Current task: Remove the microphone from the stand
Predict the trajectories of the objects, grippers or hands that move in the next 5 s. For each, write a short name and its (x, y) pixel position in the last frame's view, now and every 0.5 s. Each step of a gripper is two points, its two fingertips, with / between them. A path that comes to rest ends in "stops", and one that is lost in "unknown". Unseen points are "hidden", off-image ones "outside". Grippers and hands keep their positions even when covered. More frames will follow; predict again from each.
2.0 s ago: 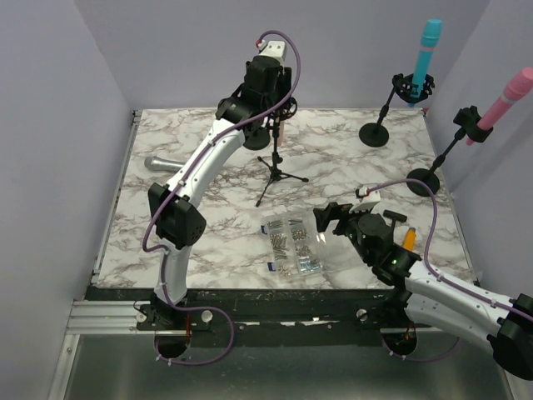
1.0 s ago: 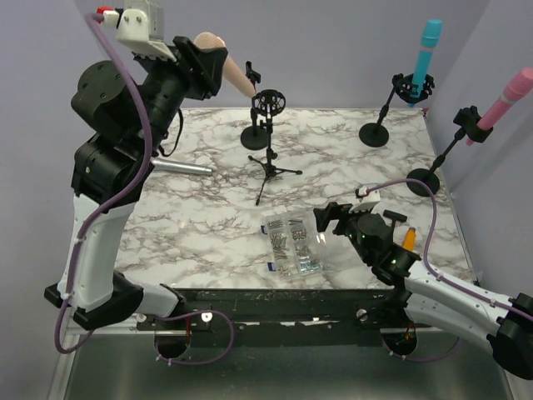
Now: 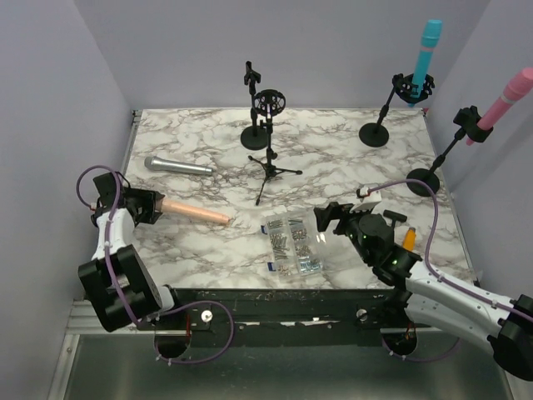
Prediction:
peach microphone: (188, 210) (174, 198) (173, 187) (177, 188) (180, 183) (181, 178) stops
robot's left gripper: (160, 209)/(162, 196) (148, 200)/(147, 188) (146, 192)/(144, 180) (150, 198)/(148, 178) (152, 192)/(151, 165) (198, 151)/(214, 135) (218, 146)/(234, 140) (224, 149)/(238, 143) (224, 149)/(238, 143) (225, 149)/(239, 143) (229, 150)/(243, 146)
robot's right gripper: (316, 207)/(343, 204) (314, 210)/(341, 207) (313, 212)/(340, 209) (313, 212)/(340, 209) (312, 212)/(340, 209) (287, 197)/(311, 196) (276, 161)/(288, 170) (270, 151)/(271, 161) (272, 153)/(272, 164) (274, 159)/(274, 170) (274, 159)/(274, 167)

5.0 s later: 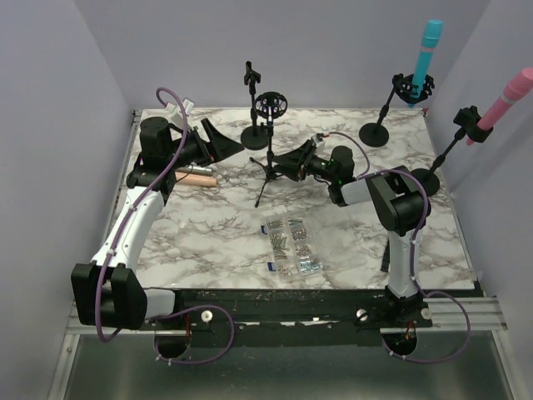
black tripod microphone stand: (272, 149) (272, 149) (272, 149) (273, 145) (277, 143) (291, 147) (298, 155) (299, 155) (299, 155) (297, 133) (296, 122)
robot's right gripper: (274, 159)/(274, 167) (274, 156)/(274, 163) (273, 157)/(273, 161) (274, 153)/(277, 155) (277, 153)/(283, 152) (290, 153)/(294, 150) (284, 165)/(306, 151) (275, 174)/(303, 171) (276, 176)/(295, 179) (287, 152)/(299, 155) (284, 134)/(302, 137)

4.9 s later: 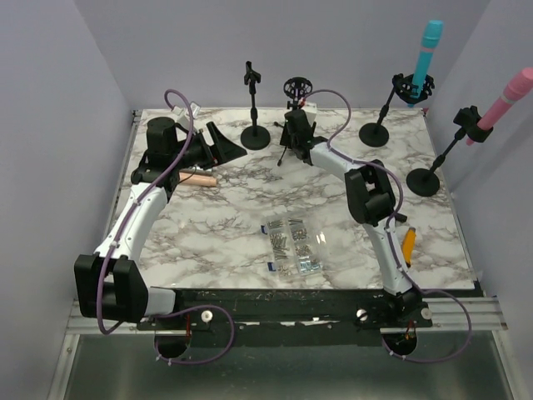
robot's left gripper: (231, 156)/(246, 151) (229, 155)/(245, 151) (236, 111)/(250, 102) (235, 74)/(249, 64) (241, 84)/(255, 75) (240, 96)/(255, 86) (231, 90)/(250, 78) (233, 95)/(251, 85) (234, 117)/(252, 107) (238, 85)/(254, 75) (237, 102)/(253, 91)
robot's right gripper: (286, 138)/(301, 141) (294, 144)/(319, 147) (303, 187)/(325, 189) (300, 184)/(321, 185) (299, 185)/(320, 186) (300, 186)/(321, 187) (304, 178)/(328, 180) (308, 174)/(331, 176) (304, 177)/(327, 179) stops

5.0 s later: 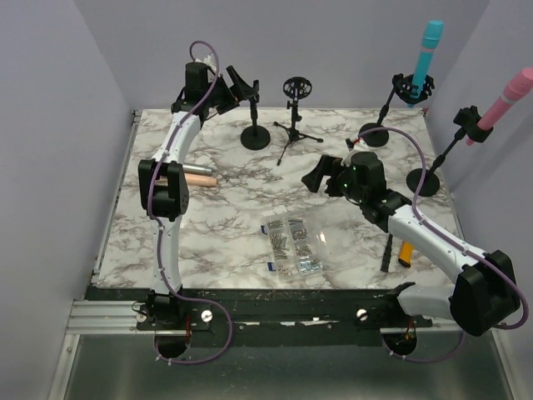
blue microphone: (424, 62) (424, 62) (424, 62) hidden hidden hidden (426, 62) hidden hidden (438, 53) (324, 160)
robot's left gripper: (237, 103)/(253, 92) (207, 98)/(232, 90) (253, 154)/(275, 155) (263, 156)/(285, 160) (268, 157)/(288, 162) (268, 157)/(288, 161) (269, 157)/(288, 161) (268, 157)/(287, 160) (268, 157)/(287, 160) (266, 157)/(286, 160) (270, 159)/(288, 162)
robot's right gripper: (304, 178)/(327, 181) (312, 180)/(337, 183) (331, 144)/(360, 152) (384, 81)/(413, 98) (408, 56)/(439, 71) (407, 60)/(438, 68) (410, 70)/(434, 76) (421, 62)/(434, 65) (433, 48)/(446, 52) (440, 36)/(453, 43) (315, 162)/(323, 162)

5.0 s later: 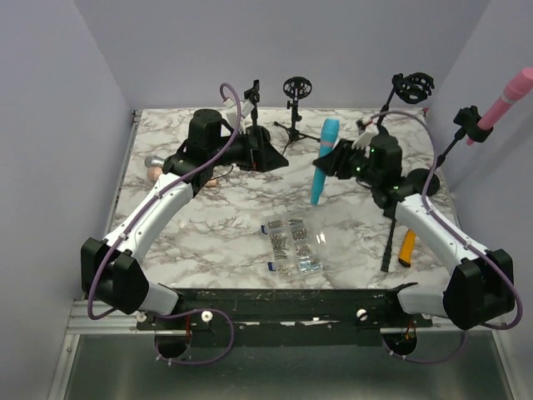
blue microphone: (323, 161) (309, 182) (296, 201) (289, 209) (287, 211) (222, 199) (188, 200) (179, 203) (180, 198) stops
robot's left gripper: (270, 159)/(288, 161) (277, 171)/(289, 174) (271, 189)/(283, 189) (283, 187)/(296, 185) (292, 189)/(299, 188) (225, 178)/(234, 173) (169, 210)/(169, 198) (162, 207)/(161, 196) (161, 204)/(159, 177) (198, 176)/(212, 152) (246, 157)/(268, 152)
robot's right gripper: (316, 160)/(324, 161) (299, 188)/(304, 188) (288, 204)/(291, 202) (281, 213)/(283, 210) (280, 214)/(283, 212) (286, 213)/(299, 205) (289, 209)/(305, 202) (291, 207)/(308, 200) (290, 208)/(308, 203) (307, 190)/(331, 190) (353, 120)/(381, 132)

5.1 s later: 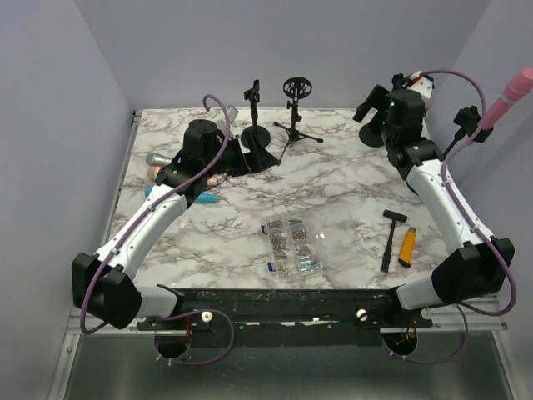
round-base stand with ring mount: (393, 109) (393, 109) (395, 108) (396, 109) (396, 110) (396, 110) (382, 114) (364, 119) (348, 125) (335, 133) (341, 128)
robot's left gripper: (256, 163)/(277, 160) (268, 171)/(287, 170) (267, 168)/(285, 165) (267, 166)/(284, 163) (268, 167)/(284, 164) (268, 166)/(284, 163) (268, 166)/(284, 163) (266, 165)/(282, 161) (258, 161)/(274, 156) (258, 161)/(274, 158) (263, 170)/(280, 167)
robot's right gripper: (362, 108)/(389, 121) (397, 79)/(422, 93) (394, 79)/(420, 87) (399, 85)/(427, 94) (410, 60)/(440, 71) (399, 77)/(419, 85) (399, 77)/(415, 83) (382, 86)/(396, 90) (333, 108)/(347, 109) (335, 119)/(335, 119) (349, 99)/(355, 100)

